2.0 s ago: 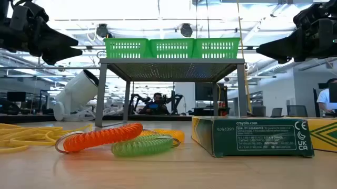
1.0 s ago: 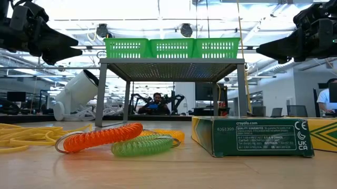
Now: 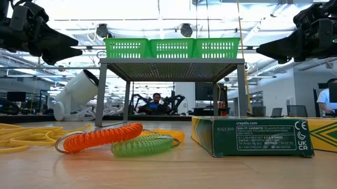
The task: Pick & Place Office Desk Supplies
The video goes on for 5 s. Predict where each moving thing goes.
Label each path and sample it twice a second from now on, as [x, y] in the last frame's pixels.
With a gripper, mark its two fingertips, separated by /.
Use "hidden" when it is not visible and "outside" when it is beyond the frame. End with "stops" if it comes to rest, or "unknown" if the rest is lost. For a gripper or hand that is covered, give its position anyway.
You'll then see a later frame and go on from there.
yellow and green crayon box: hidden hidden hidden hidden hidden hidden hidden hidden hidden [312, 118] [307, 86]
robot's right gripper: [260, 63]/[257, 65] [260, 63]/[257, 65] [261, 60]/[258, 64] [261, 55]/[258, 63] outside/[270, 4] [262, 10]/[244, 30] [298, 98]/[283, 100] [302, 128]/[293, 131] [300, 130]/[297, 131] [291, 121]/[291, 121] [277, 77]/[277, 77]

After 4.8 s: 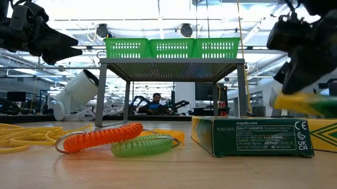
yellow and green crayon box: [312, 106] [299, 57] [263, 23] [223, 6] [203, 8] [208, 20] [213, 32] [213, 37] [213, 42] [214, 50] [215, 55]
robot's right gripper: [282, 93]/[282, 93] [265, 52]/[265, 52] [237, 2]/[237, 2] outside [209, 0]/[209, 0] [216, 23]/[216, 23] [223, 30]/[223, 30] [220, 30]/[220, 31] [219, 29]/[221, 32] [216, 15]/[219, 19] outside

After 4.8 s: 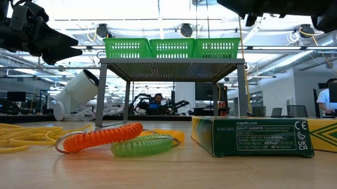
yellow and green crayon box: [328, 134] [328, 134] [328, 134] [328, 134] [328, 134] [327, 135] [325, 135] [323, 135] [305, 131] stops
robot's right gripper: outside outside outside outside [271, 69]/[249, 73] [313, 121]/[281, 120] [318, 130]/[302, 131] [297, 131]/[297, 131] [255, 86]/[255, 86] [256, 83]/[249, 87] [291, 123]/[277, 128]

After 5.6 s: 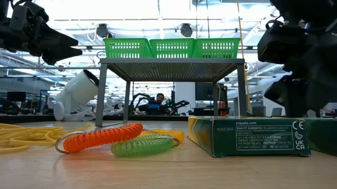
yellow and green crayon box: [316, 135] [317, 135] [311, 135] [290, 111] [264, 57] [242, 5] [218, 0] [210, 15] [211, 31] [216, 42] [216, 48]
robot's right gripper: [313, 111]/[293, 122] [336, 146]/[317, 150] [305, 148]/[305, 148] [261, 91]/[261, 91] [247, 43]/[247, 43] outside outside [205, 2]/[205, 2] [216, 28]/[216, 28] [214, 37]/[214, 37] [211, 44]/[210, 44]

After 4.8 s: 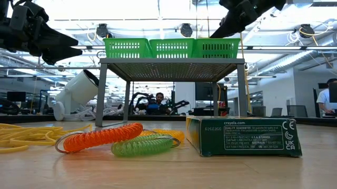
robot's right gripper: [211, 40]/[211, 40] [208, 43]/[207, 44] [204, 35]/[204, 36] [212, 42]/[210, 41] [215, 42]/[213, 42] [218, 43]/[215, 43] [218, 47]/[216, 44] [215, 49]/[213, 47] [210, 51]/[209, 48] [208, 48]/[207, 45] [204, 3]/[202, 8]

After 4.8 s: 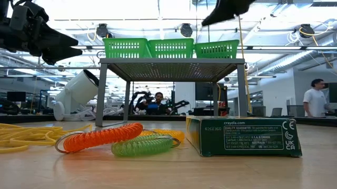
yellow and green crayon box: [242, 136] [242, 136] [242, 136] [243, 136] [259, 139] [272, 140] [273, 140] [277, 140] [285, 139] [290, 139] [291, 139]
robot's right gripper: [203, 25]/[203, 24] outside [214, 37]/[203, 51] [217, 114]/[209, 114] [234, 118]/[222, 123] [236, 121]/[229, 123] [240, 129]/[239, 129] [225, 101]/[225, 101] [233, 62]/[230, 64] [251, 85]/[236, 101] [253, 120]/[238, 128]

